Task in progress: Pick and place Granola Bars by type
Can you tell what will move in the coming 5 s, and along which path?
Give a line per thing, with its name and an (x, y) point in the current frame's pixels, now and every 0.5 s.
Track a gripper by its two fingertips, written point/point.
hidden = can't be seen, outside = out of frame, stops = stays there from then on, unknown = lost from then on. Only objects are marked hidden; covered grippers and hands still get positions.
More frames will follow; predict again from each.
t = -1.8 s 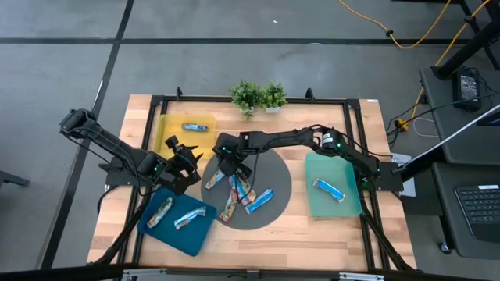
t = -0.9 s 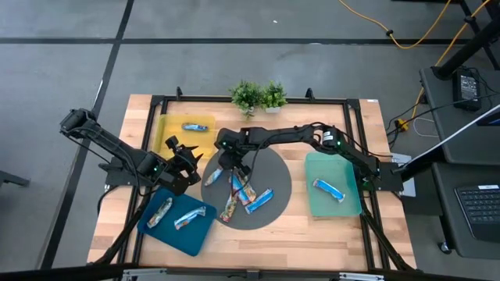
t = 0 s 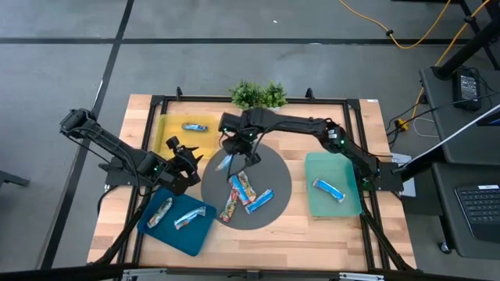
blue and white granola bar: (225, 162) (250, 140) (293, 126) (314, 147) (331, 161) (334, 168) hidden (325, 171) (324, 172) hidden hidden
robot's right gripper: (238, 152)/(238, 152) (263, 132)/(263, 131) (308, 126)/(308, 126) (330, 151)/(331, 150) (344, 164)/(344, 163) (347, 171)/(348, 171) (343, 174)/(343, 174) (336, 176)/(337, 175) (335, 178)/(339, 173) (335, 178)/(341, 168) (316, 172)/(322, 161)

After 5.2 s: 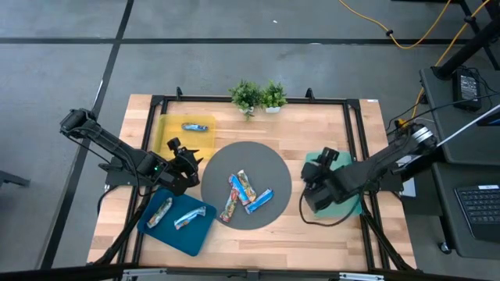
bright blue granola bar: (259, 201) (259, 201) (259, 201) (259, 201) (259, 201) (258, 201) (257, 199) (257, 192) (266, 167) (280, 133) (281, 120)
robot's right gripper: (307, 172)/(312, 160) (294, 175)/(295, 162) (285, 179)/(284, 165) (277, 187)/(273, 173) (269, 203)/(263, 191) (268, 200)/(263, 189) (265, 197)/(263, 193) (263, 192)/(263, 189) (270, 167)/(270, 164) (280, 139)/(280, 135) (284, 123)/(284, 119)

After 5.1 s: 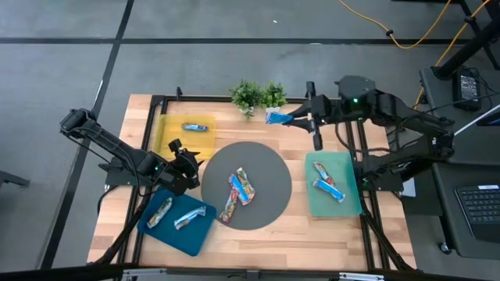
bright blue granola bar: (280, 119) (265, 111) (250, 99) (225, 91) (215, 104) (205, 117) (216, 112) (235, 108) (234, 106) (232, 105) (230, 103)
robot's left gripper: (200, 154)/(203, 160) (200, 154)/(204, 160) (200, 153)/(204, 160) (201, 155)/(204, 162) (201, 155)/(204, 162) (202, 156)/(205, 163) (206, 137)/(211, 143) (221, 119)/(228, 131) (220, 105)/(229, 120) (221, 94)/(230, 112) (225, 96)/(230, 108)
robot's right gripper: (282, 122)/(282, 119) (268, 116)/(267, 113) (254, 103)/(254, 100) (226, 98)/(225, 96) (207, 112)/(207, 110) (213, 119)/(213, 117) (224, 114)/(223, 111) (243, 109)/(243, 107) (240, 107)/(239, 104) (236, 107)/(235, 104) (234, 106)/(233, 104)

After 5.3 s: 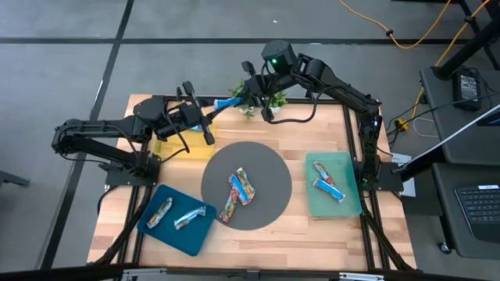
bright blue granola bar: (229, 102) (222, 98) (193, 89) (182, 98) hidden hidden hidden (179, 142) stops
robot's left gripper: (227, 101)/(228, 103) (222, 97)/(222, 97) (191, 84)/(192, 85) (184, 96)/(184, 97) (181, 112)/(182, 113) (181, 123)/(181, 124) (181, 134)/(181, 135) (184, 135)/(185, 140) (185, 132)/(187, 140) (188, 141)/(188, 149) (194, 167)/(190, 176)
robot's right gripper: (234, 105)/(233, 101) (237, 99)/(235, 92) (260, 99)/(259, 88) (273, 105)/(272, 97) (273, 108)/(272, 101) (272, 113)/(271, 106) (273, 113)/(272, 105) (273, 113)/(272, 105) (270, 121)/(269, 114) (262, 164)/(260, 156) (251, 181)/(250, 174)

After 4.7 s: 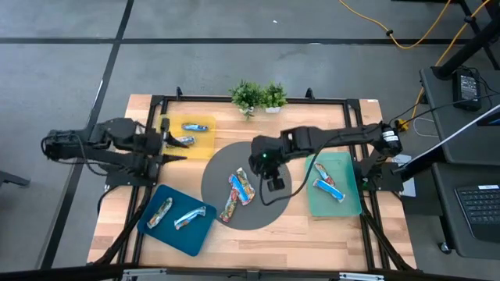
beige granola bar: (245, 183) (245, 183) (245, 183) (245, 183) (245, 183) (245, 183) (246, 184) (246, 185) (243, 162) hidden (227, 160)
robot's left gripper: (190, 148)/(188, 157) (198, 168)/(195, 177) (199, 167)/(197, 176) (200, 168)/(197, 177) (200, 168)/(197, 177) (200, 168)/(197, 177) (200, 169)/(197, 177) (200, 169)/(197, 177) (201, 171)/(199, 179) (212, 174)/(208, 185) (221, 163)/(220, 178)
robot's right gripper: (257, 175)/(255, 167) (252, 181)/(251, 174) (250, 194)/(250, 180) (249, 190)/(254, 178) (250, 195)/(254, 185) (250, 203)/(255, 193) (252, 200)/(254, 195) (254, 197)/(254, 196) (254, 176)/(254, 176) (247, 168)/(247, 168) (240, 168)/(240, 168)

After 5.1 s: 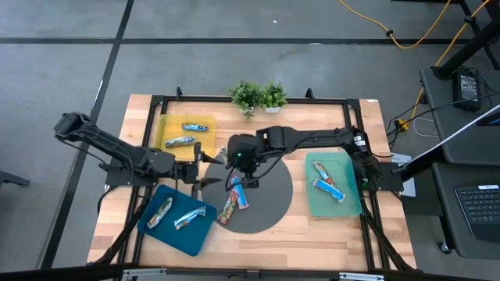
beige granola bar: (227, 160) (225, 159) (224, 159) (224, 160) (224, 160) (220, 159) (209, 160) (193, 172) (182, 190) (186, 203) (190, 211)
robot's left gripper: (223, 164)/(222, 179) (229, 160)/(229, 175) (230, 158)/(230, 172) (230, 162)/(230, 167) (230, 164)/(230, 165) (229, 162)/(229, 163) (216, 162)/(216, 164) (202, 173)/(202, 175) (189, 192)/(189, 194) (190, 199)/(190, 201) (193, 202)/(193, 203)
robot's right gripper: (238, 168)/(238, 168) (230, 165)/(230, 165) (230, 166)/(230, 166) (231, 166)/(231, 166) (232, 167)/(232, 165) (241, 172)/(240, 163) (246, 163)/(246, 155) (256, 146)/(257, 140) (279, 132)/(280, 126) (278, 145)/(279, 140) (272, 149)/(273, 143)

